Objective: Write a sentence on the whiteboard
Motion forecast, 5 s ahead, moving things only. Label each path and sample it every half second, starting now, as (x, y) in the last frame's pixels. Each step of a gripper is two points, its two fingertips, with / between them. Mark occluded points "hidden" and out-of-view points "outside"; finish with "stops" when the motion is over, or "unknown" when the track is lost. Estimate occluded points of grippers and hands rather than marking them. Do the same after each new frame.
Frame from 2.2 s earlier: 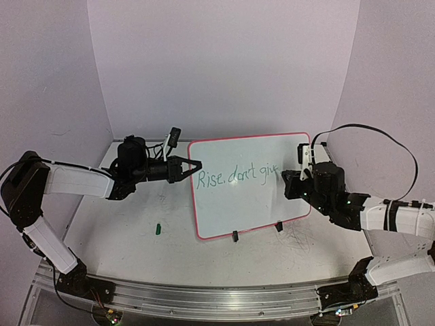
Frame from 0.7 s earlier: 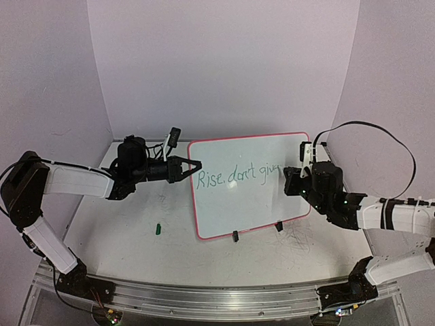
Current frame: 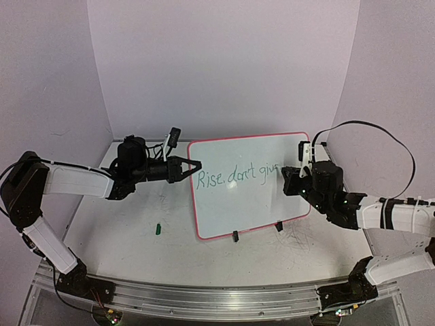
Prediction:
white marker pen: (285, 170) (284, 173) (288, 173) (295, 170) (298, 173) (296, 176) (296, 174) (294, 174) (294, 170) stops
right gripper: (281, 170)/(283, 168) (280, 174)/(282, 170) (284, 173)/(286, 170) (291, 171)/(293, 167) (295, 173)/(297, 170) (293, 176)/(295, 173) (292, 174)/(294, 171) (291, 174)/(293, 171) (291, 171)/(293, 168) stops

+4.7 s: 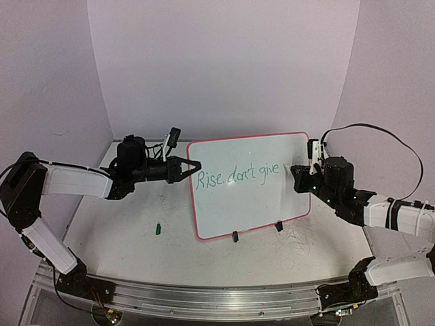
white marker pen: (294, 168) (294, 171) (295, 173) (297, 171) (297, 170) (299, 172) (299, 169) (298, 168) (298, 170) (300, 179) (300, 164)
right gripper: (290, 169)/(292, 166) (291, 172)/(293, 169) (291, 174)/(293, 170) (293, 172)/(295, 169) (293, 170)/(296, 167) (295, 172)/(297, 169) (295, 170)/(297, 166) (295, 168)/(297, 165) (295, 171)/(297, 167) (296, 180)/(298, 177) (297, 164)/(299, 160)

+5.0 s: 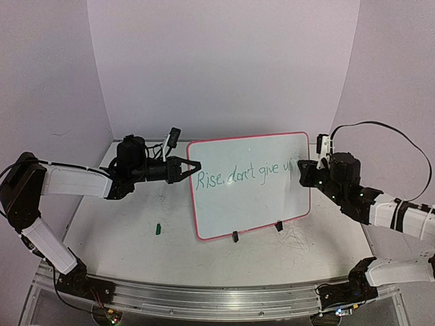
white marker pen: (300, 164) (298, 165) (300, 164) (299, 168) (303, 171) (306, 172) (313, 165) (323, 155) (306, 158) (297, 158) (297, 159)
left gripper: (201, 166)/(199, 163) (201, 166)/(199, 163) (201, 166)/(199, 163) (201, 166)/(199, 163) (201, 166)/(199, 163) (201, 166)/(199, 163) (199, 167)/(197, 164) (188, 167)/(186, 164) (166, 182)/(164, 179) (156, 217)/(155, 212) (156, 228)/(157, 222)
right gripper: (297, 164)/(299, 160) (295, 166)/(297, 162) (297, 165)/(299, 162) (296, 168)/(298, 165) (299, 171)/(301, 168) (303, 173)/(305, 170) (310, 165)/(312, 162) (319, 155)/(322, 152) (302, 158)/(304, 155) (294, 159)/(296, 155) (294, 159)/(296, 156)

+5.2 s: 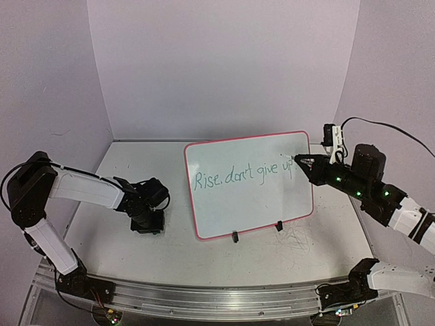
white marker pen: (296, 159) (296, 160) (290, 162) (261, 172) (226, 197) (221, 198) (215, 199) (210, 202) (205, 206) (198, 214) (193, 223)
green marker cap: (158, 229) hidden hidden (175, 179) (191, 209) (190, 209) (189, 209) (188, 210) (187, 213) (183, 221) (179, 229)
left gripper: (156, 233)/(158, 225) (157, 231)/(158, 227) (155, 214)/(156, 211) (176, 184)/(175, 180) (191, 213)/(190, 209) (190, 213)/(190, 209) (190, 213)/(189, 209) (189, 214)/(189, 210) (189, 217)/(188, 212) (185, 219)/(183, 210) (181, 217)/(176, 201)
right gripper: (294, 160)/(296, 156) (293, 160)/(295, 157) (286, 163)/(288, 160) (258, 173)/(260, 169) (222, 199)/(224, 194) (217, 200)/(219, 195) (212, 201)/(214, 196) (207, 204)/(209, 199) (200, 208)/(202, 203) (192, 216)/(194, 212) (188, 225)/(189, 221)

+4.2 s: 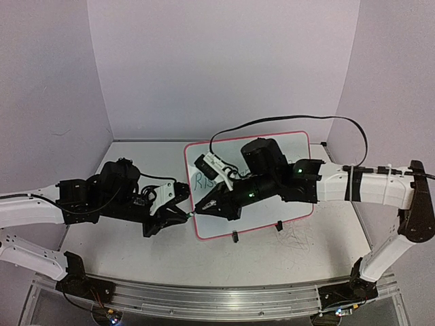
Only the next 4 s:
white marker pen: (201, 209) (196, 218) (190, 227) (183, 235) (171, 239) (170, 243) stops
green marker cap: (186, 217) (181, 225) (177, 233) (172, 239) (161, 237) stops
left gripper: (187, 220)/(186, 215) (183, 218)/(180, 206) (179, 216)/(173, 196) (171, 208)/(162, 182) (159, 160)/(143, 147) (166, 142)/(145, 134) (173, 115)/(152, 112) (167, 93)/(151, 91) (133, 89)/(123, 85)
right gripper: (195, 212)/(196, 207) (190, 220)/(192, 216) (185, 229)/(187, 225) (179, 237)/(181, 233) (164, 240)/(167, 236) (206, 180)/(217, 195) (279, 115)/(288, 141) (341, 90)/(340, 113) (348, 95)/(344, 116)

